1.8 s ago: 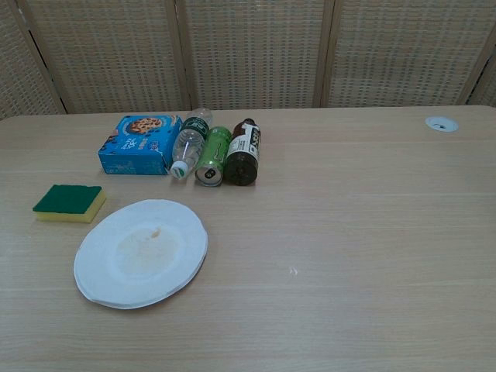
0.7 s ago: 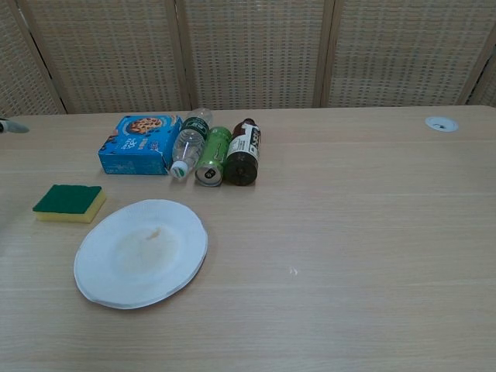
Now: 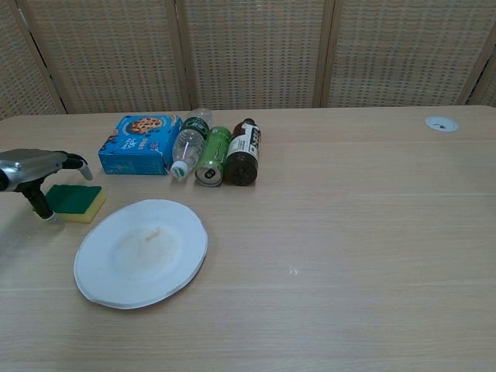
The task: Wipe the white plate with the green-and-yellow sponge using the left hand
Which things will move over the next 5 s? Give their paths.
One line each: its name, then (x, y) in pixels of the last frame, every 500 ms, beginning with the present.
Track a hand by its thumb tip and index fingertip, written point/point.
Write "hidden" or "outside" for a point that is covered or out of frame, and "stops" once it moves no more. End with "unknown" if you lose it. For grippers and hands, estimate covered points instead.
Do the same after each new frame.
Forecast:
green-and-yellow sponge: (70, 203) (68, 203) (74, 191) (121, 198) (156, 219) (159, 229) (163, 214) (165, 213) (162, 219) (148, 209) (150, 219)
left robot hand: (59, 224)/(91, 178) (73, 221)/(92, 183) (87, 208)/(100, 172) (131, 218)/(148, 178) (168, 236)/(182, 194) (173, 240)/(177, 202) (178, 225)/(182, 184) (181, 224)/(183, 184) (179, 230)/(181, 190) (164, 218)/(166, 179) (167, 231)/(169, 191)

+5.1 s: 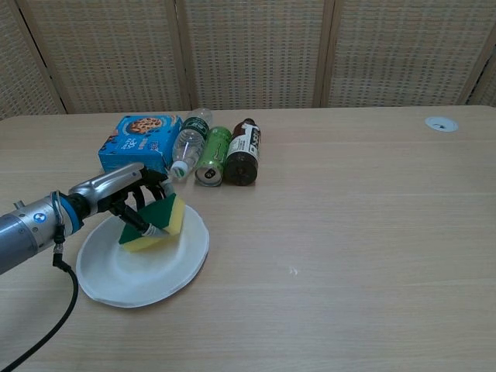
green-and-yellow sponge: (152, 222) (166, 201) (176, 216) (170, 212) (167, 216) (161, 212) (155, 214) (155, 210) (149, 222) (160, 230) (115, 177)
white plate: (143, 253) (150, 251) (149, 251) (149, 250) (149, 250) (150, 248) (151, 247) (152, 246) (153, 246) (156, 244) (157, 245)
left robot hand: (169, 235)/(171, 195) (182, 212)/(184, 172) (193, 229)/(194, 190) (186, 224)/(189, 185) (183, 229)/(186, 190) (178, 224)/(180, 186) (171, 226)/(176, 187) (168, 226)/(177, 187) (158, 244)/(179, 207) (170, 251)/(189, 215) (129, 195)/(143, 158)

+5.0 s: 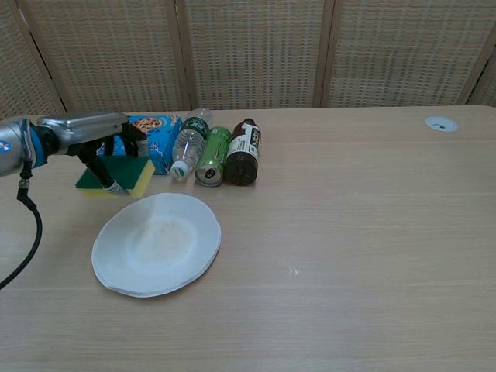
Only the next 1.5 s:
green-and-yellow sponge: (115, 177) (51, 184) (65, 200) (65, 200)
left robot hand: (129, 195)/(143, 158) (69, 197)/(77, 164) (63, 204)/(90, 141) (23, 162)/(43, 91)

